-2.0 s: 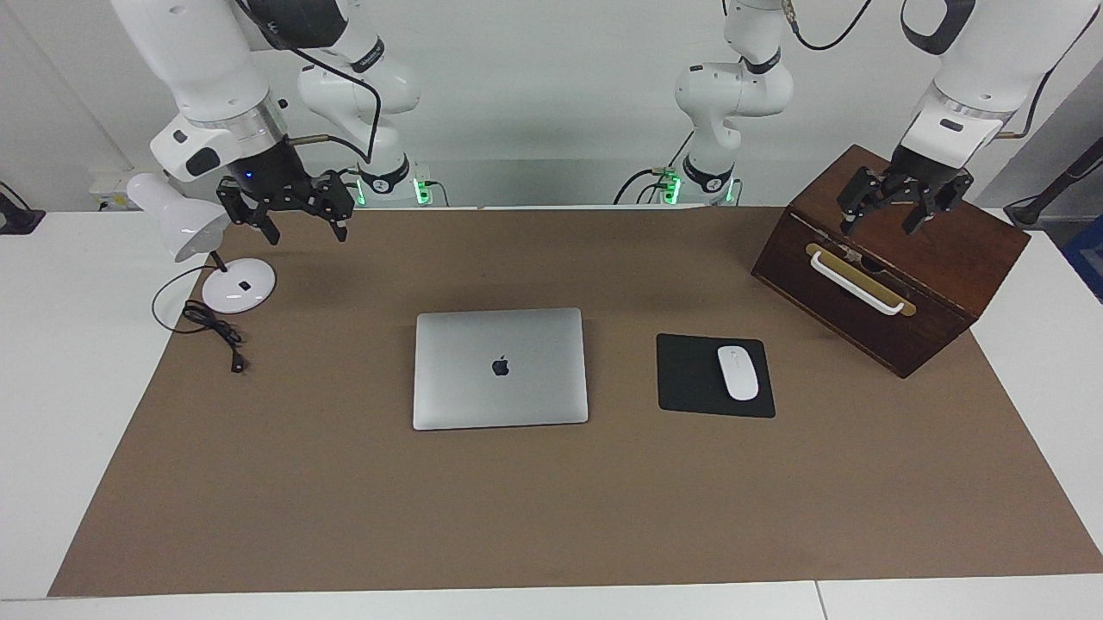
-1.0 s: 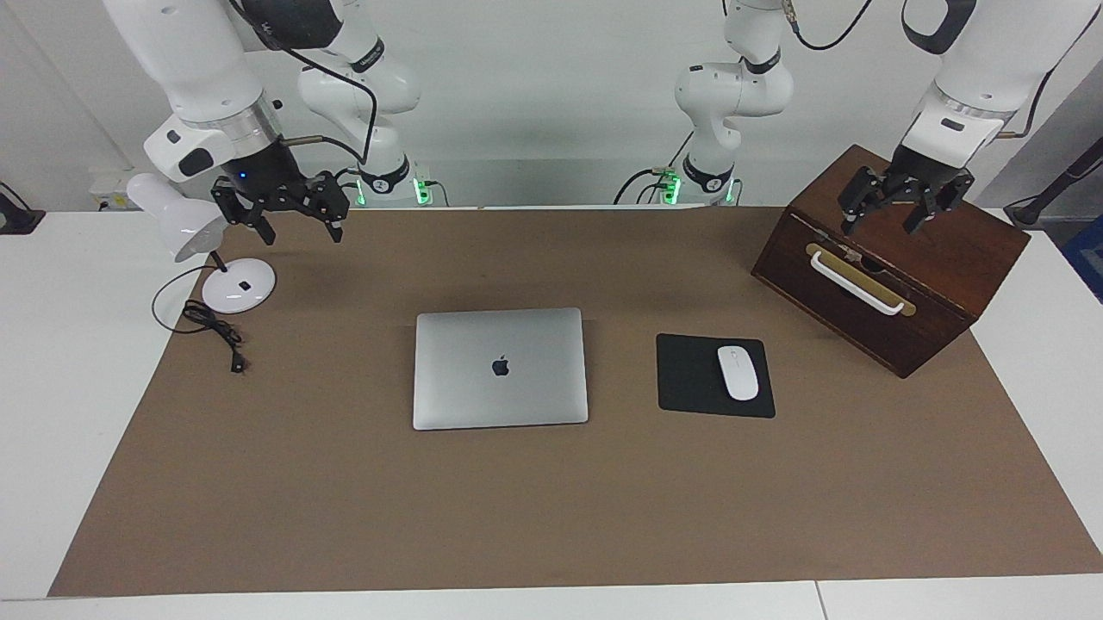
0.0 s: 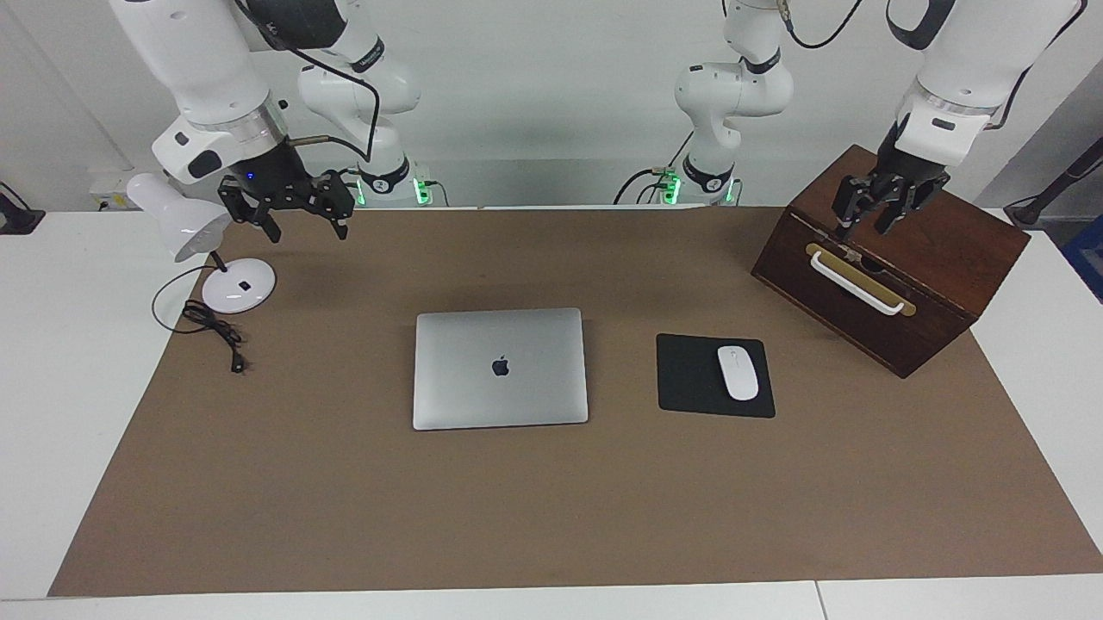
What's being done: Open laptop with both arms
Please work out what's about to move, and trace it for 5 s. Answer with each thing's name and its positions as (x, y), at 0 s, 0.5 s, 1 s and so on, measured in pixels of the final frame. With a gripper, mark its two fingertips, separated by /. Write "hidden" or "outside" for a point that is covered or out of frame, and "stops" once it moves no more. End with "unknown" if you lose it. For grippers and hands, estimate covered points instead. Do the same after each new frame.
robot's left gripper: (845, 234)/(884, 227) (867, 233)/(867, 233) (876, 237)/(876, 237) (866, 249)/(867, 249) (813, 278)/(814, 278) (743, 275)/(744, 276) (693, 276)/(693, 277) (651, 283)/(652, 283) (600, 292)/(600, 292) (585, 288)/(585, 288) (573, 297)/(574, 298)
robot's right gripper: (279, 238)/(341, 235) (301, 237)/(363, 231) (343, 238)/(403, 227) (375, 229)/(434, 216) (386, 238)/(442, 223) (414, 255)/(464, 239) (430, 271)/(475, 255) (443, 291)/(483, 274) (453, 310)/(487, 291) (461, 325)/(491, 308) (464, 327)/(493, 310)

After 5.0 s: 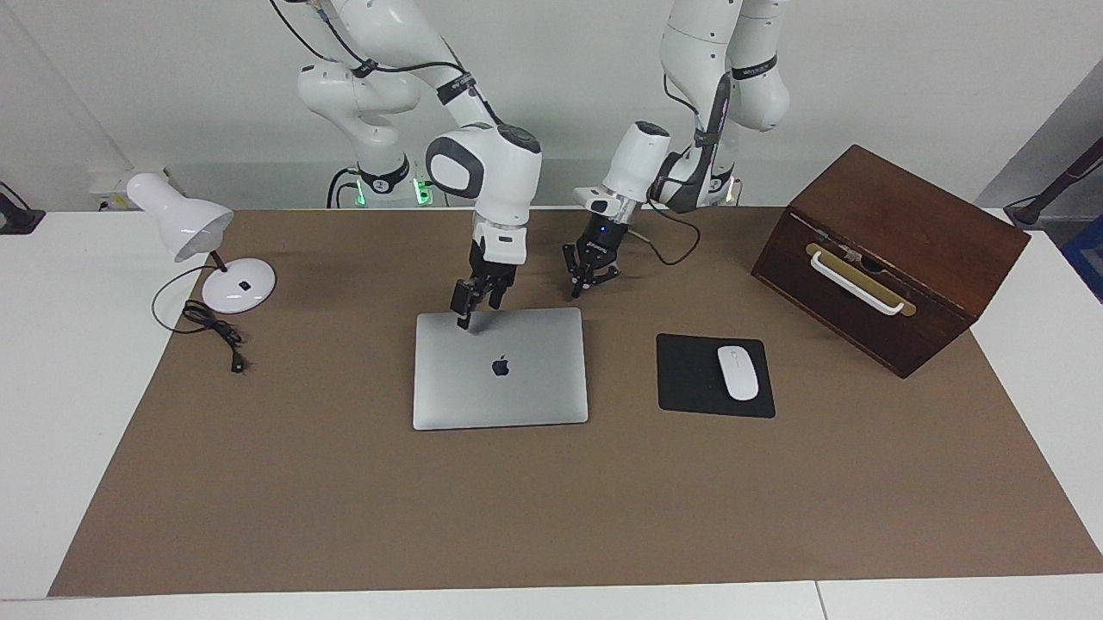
robot's left gripper: (573, 298)/(574, 298) (571, 302)/(571, 303) (567, 312)/(567, 313) (569, 323)/(569, 323) (567, 333)/(568, 333) stops
robot's right gripper: (464, 327)/(493, 310) (465, 331)/(493, 313) (465, 331)/(493, 313) (464, 332)/(492, 314) (464, 332)/(492, 314) (464, 332)/(492, 314) (466, 335)/(495, 317) (463, 341)/(491, 322) (462, 346)/(492, 327) (458, 353)/(488, 334) (453, 355)/(484, 335)

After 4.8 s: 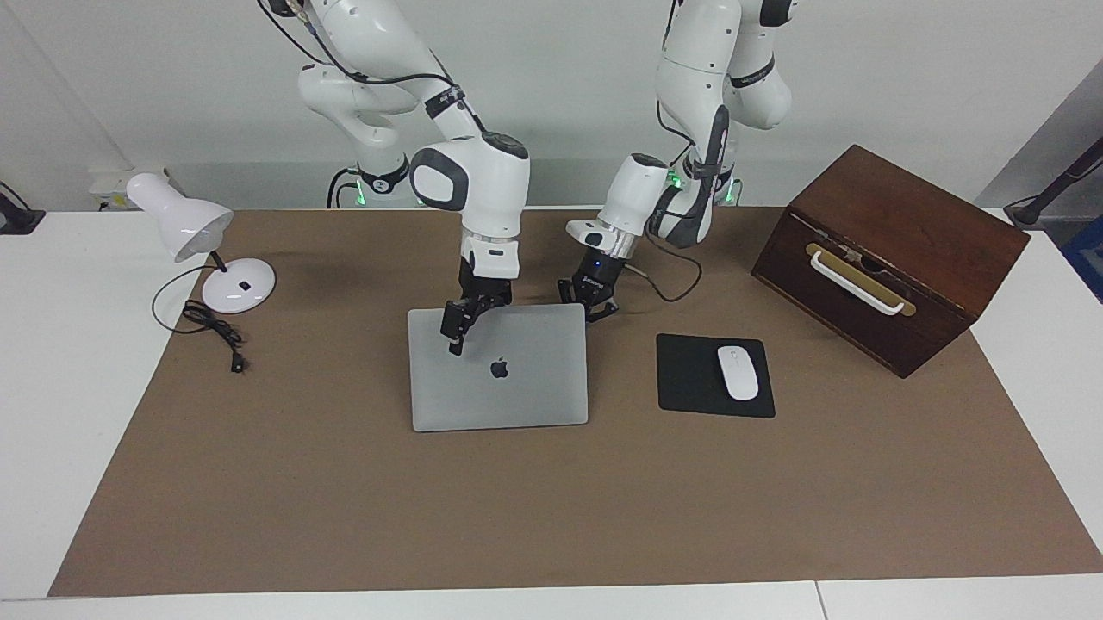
robot's right gripper: (456, 354)/(487, 334) (449, 359)/(480, 340) (443, 366)/(476, 345) (435, 371)/(470, 349) (431, 376)/(466, 354) (428, 381)/(466, 359) (426, 382)/(466, 359) (424, 385)/(464, 363) (415, 392)/(457, 368) (410, 395)/(453, 372) (400, 403)/(445, 379)

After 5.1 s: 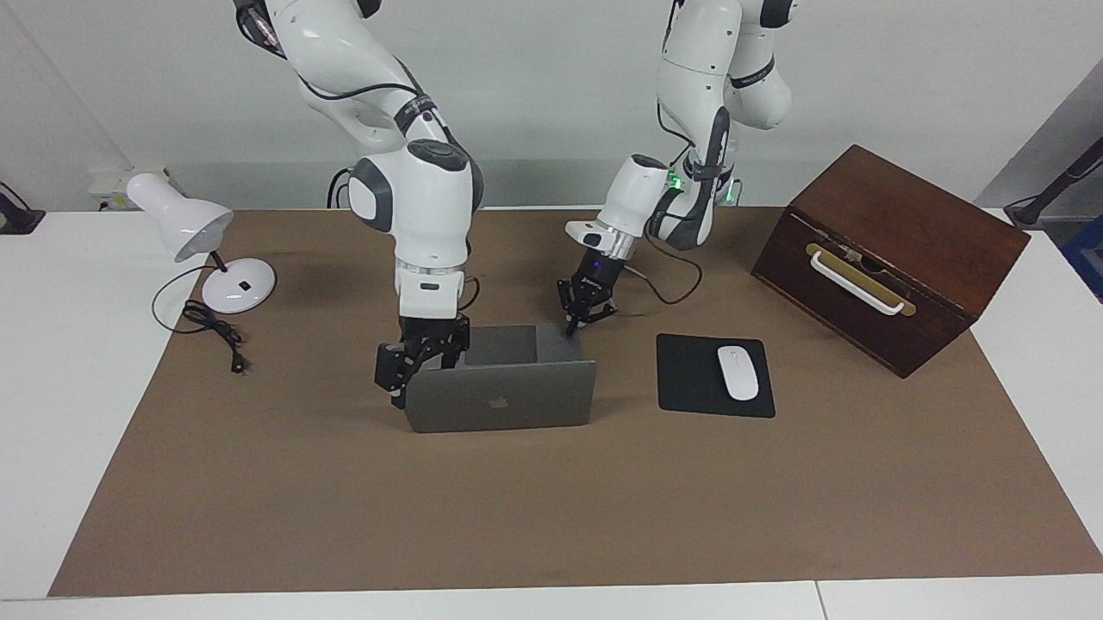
robot's left gripper: (569, 337)/(569, 337) (569, 337)/(569, 337) (568, 337)/(568, 338) (564, 344)/(565, 344) (571, 349)/(571, 350) (576, 356)/(576, 356) (577, 359)/(578, 359) (588, 365)/(588, 366) (605, 369)/(606, 369) (643, 365)/(644, 365) (706, 349)/(707, 349)
robot's right gripper: (399, 405)/(444, 380) (394, 414)/(440, 388) (390, 406)/(440, 381) (390, 370)/(444, 345) (382, 328)/(439, 303) (333, 281)/(396, 263) (310, 246)/(374, 235) (297, 227)/(361, 220) (293, 226)/(358, 219) (288, 226)/(353, 220) (264, 226)/(329, 223)

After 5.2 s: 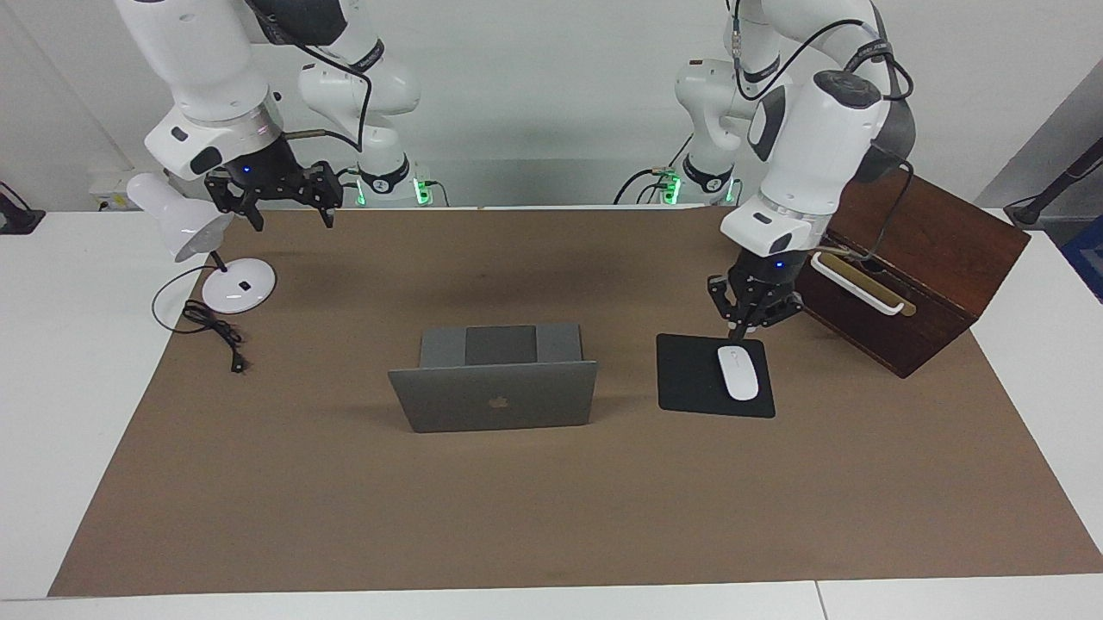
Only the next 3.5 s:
robot's left gripper: (735, 341)/(736, 341) (826, 299)/(827, 299) (875, 263)/(875, 263) (877, 240)/(877, 240) (869, 233)/(890, 233) (859, 228)/(918, 228) stops

